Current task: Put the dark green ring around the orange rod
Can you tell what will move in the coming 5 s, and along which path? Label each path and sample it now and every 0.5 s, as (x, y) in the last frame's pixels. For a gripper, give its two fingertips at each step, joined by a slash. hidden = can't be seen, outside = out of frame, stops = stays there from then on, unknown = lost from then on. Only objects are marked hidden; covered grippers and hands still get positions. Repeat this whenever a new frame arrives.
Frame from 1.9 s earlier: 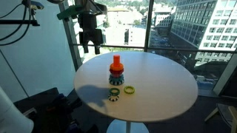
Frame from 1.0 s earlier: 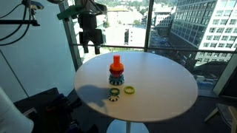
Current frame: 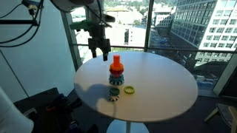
gripper: (105, 61)/(95, 58) (110, 69)/(100, 63) (112, 71)/(102, 65) (110, 76)/(101, 69) (111, 82)/(102, 75) (116, 87)/(107, 80) (119, 91)/(110, 84) (119, 93)/(110, 86) (119, 93)/(111, 88) (119, 94)/(111, 89) (120, 93)/(113, 88)

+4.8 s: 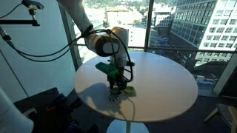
dark green ring: (115, 91) (118, 82) (121, 72) (122, 61) (121, 54) (119, 53) (118, 55) (116, 56) (116, 59) (116, 63) (116, 65)
gripper: (119, 94)/(112, 89) (123, 87)/(116, 82) (126, 75)/(118, 71) (127, 62)/(120, 58) (125, 55)/(118, 52) (123, 55)/(116, 51) (122, 58)/(116, 53) (119, 59)/(113, 54) (119, 61)/(113, 57) (116, 64)/(108, 59) (113, 61)/(103, 57)

